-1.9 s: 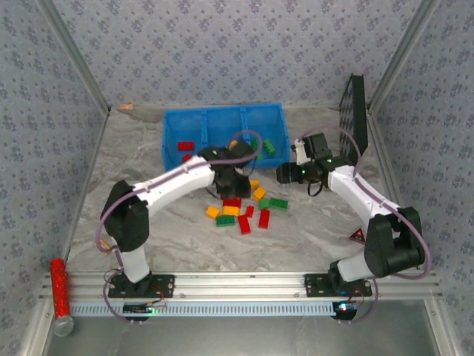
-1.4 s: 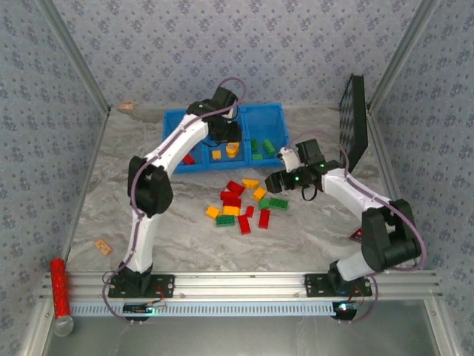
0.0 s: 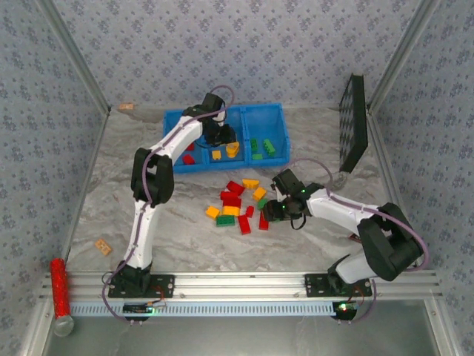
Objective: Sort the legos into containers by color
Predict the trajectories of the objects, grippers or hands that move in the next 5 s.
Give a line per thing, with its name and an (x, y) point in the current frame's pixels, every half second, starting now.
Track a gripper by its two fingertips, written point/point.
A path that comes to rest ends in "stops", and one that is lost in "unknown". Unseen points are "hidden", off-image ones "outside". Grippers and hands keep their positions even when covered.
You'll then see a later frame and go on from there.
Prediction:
robot's left gripper: (226, 144)/(232, 142) (225, 145)/(231, 144) (222, 146)/(234, 143) (225, 129)/(238, 126) (212, 176)/(228, 175) (210, 207)/(228, 208) (217, 197)/(237, 200) (217, 195)/(238, 198) (218, 194)/(237, 196) (218, 193)/(235, 195) (209, 185)/(225, 186)
robot's right gripper: (268, 215)/(281, 214) (271, 213)/(279, 213) (274, 211)/(280, 211) (285, 195)/(290, 196) (269, 141)/(274, 141) (261, 139)/(266, 139) (259, 142)/(268, 142) (258, 141)/(269, 141) (260, 142)/(271, 142) (261, 149)/(273, 148) (264, 184)/(279, 183)

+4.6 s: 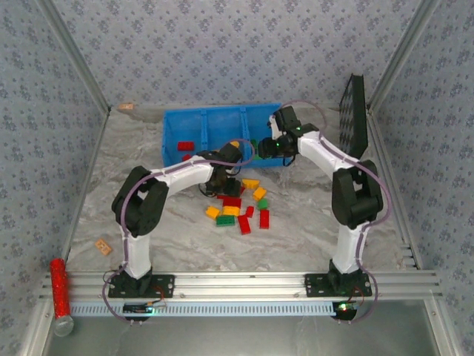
red lego brick: (226, 195) hidden hidden hidden hidden (188, 155) (188, 155) (188, 155) hidden hidden hidden
red lego brick: (264, 219) (264, 219) (264, 219) (264, 219) (264, 219) (264, 215) (240, 158) (202, 127) (184, 140) (180, 151) (178, 153)
robot's left gripper: (218, 193)/(234, 195) (207, 178)/(223, 178) (184, 146)/(199, 144) (176, 146)/(190, 142) (177, 145)/(193, 141) (177, 144)/(194, 140) (173, 130)/(191, 124) (154, 177)/(174, 170) (165, 219)/(183, 211) (178, 225)/(197, 217) (187, 215)/(207, 209)
robot's right gripper: (263, 152)/(275, 152) (263, 196)/(277, 195) (253, 216)/(269, 215) (255, 219)/(271, 218) (259, 222)/(269, 221) (262, 219)/(269, 219) (247, 167)/(253, 166) (197, 121)/(202, 118) (183, 157)/(186, 152) (185, 157)/(191, 147) (188, 151)/(196, 139)

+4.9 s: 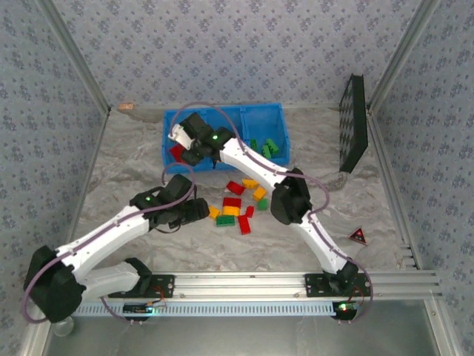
yellow lego brick: (213, 212) (213, 212) (213, 212) (213, 214) (212, 215) (212, 204) (217, 164) hidden hidden hidden (234, 157)
robot's left gripper: (184, 218)/(204, 211) (200, 209)/(220, 207) (202, 212)/(222, 212) (206, 210)/(220, 210) (209, 211)/(219, 211) (205, 208)/(215, 208) (212, 156)/(222, 155) (227, 142)/(236, 141) (226, 144)/(237, 143) (222, 144)/(238, 144) (217, 141)/(235, 143)
robot's right gripper: (187, 156)/(194, 144) (212, 148)/(226, 133) (255, 172)/(273, 163) (273, 198)/(291, 196) (280, 196)/(296, 199) (269, 200)/(284, 204) (257, 198)/(272, 201) (255, 200)/(270, 201) (259, 205)/(266, 205) (269, 193)/(274, 193) (272, 139)/(277, 139)

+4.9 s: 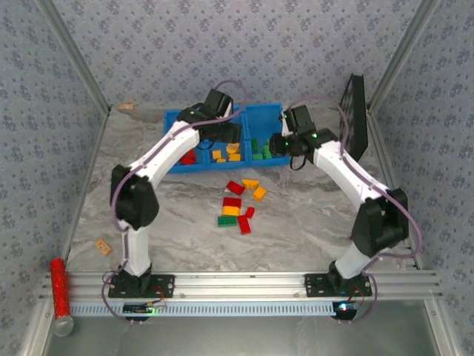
robot's left gripper: (217, 134)/(235, 136) (229, 201)/(248, 204) (232, 223)/(251, 224) (237, 233)/(254, 233) (239, 232)/(256, 232) (239, 232)/(251, 232) (237, 231)/(245, 231) (220, 192)/(228, 192) (184, 154)/(191, 152) (183, 149)/(190, 146) (184, 148)/(195, 143)
robot's right gripper: (273, 146)/(278, 147) (263, 135)/(268, 135) (259, 142)/(268, 140) (264, 141)/(274, 140) (279, 160)/(290, 159) (287, 170)/(298, 169) (288, 177)/(298, 176) (263, 204)/(273, 199) (229, 237)/(231, 220) (219, 230)/(218, 213) (219, 229)/(217, 212)

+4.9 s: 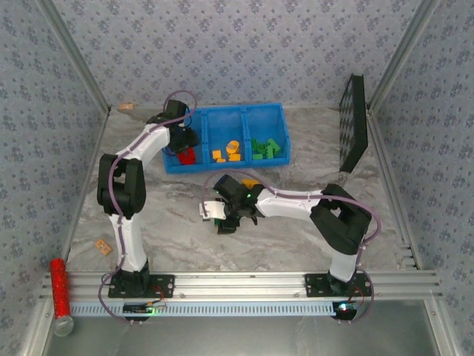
long green lego brick: (224, 220) (224, 220) (225, 203) (227, 187) (245, 156) hidden hidden hidden (261, 146) stops
robot's left gripper: (185, 148)/(194, 143) (185, 147)/(196, 142) (181, 130)/(192, 124) (172, 132)/(184, 127) (182, 174)/(196, 173) (214, 203)/(230, 206) (224, 200)/(242, 204) (224, 200)/(242, 204) (223, 203)/(240, 207) (223, 205)/(238, 207) (214, 186)/(229, 186)
robot's right gripper: (218, 228)/(217, 211) (219, 228)/(218, 210) (219, 225)/(219, 213) (218, 214)/(219, 208) (240, 160)/(244, 156) (258, 127)/(263, 125) (260, 137)/(265, 135) (259, 139)/(267, 135) (261, 143)/(272, 138) (268, 149)/(282, 144) (260, 182)/(278, 180)

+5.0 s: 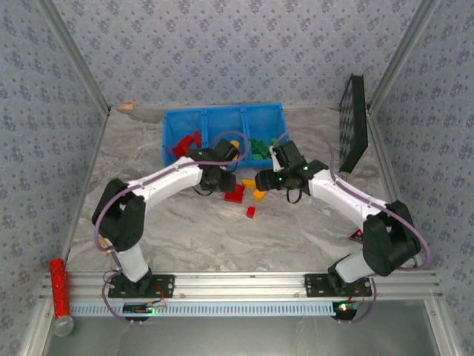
small red lego: (250, 212) (250, 212) (250, 212) hidden hidden hidden hidden hidden (249, 197) stops
robot's left gripper: (214, 186)/(229, 187) (215, 144)/(230, 144) (222, 147)/(236, 148) (220, 148)/(237, 149) (218, 140)/(237, 141) (211, 127)/(231, 127) (191, 148)/(212, 148) (166, 165)/(187, 164) (161, 176)/(182, 173) (165, 180)/(186, 177) (168, 182)/(189, 179)
robot's right gripper: (261, 182)/(279, 179) (254, 199)/(272, 201) (249, 207)/(266, 210) (245, 217)/(260, 218) (249, 218)/(259, 219) (248, 218)/(260, 218) (253, 218)/(260, 217) (242, 202)/(246, 201) (233, 190)/(243, 188) (257, 187)/(273, 185) (254, 187)/(270, 188)

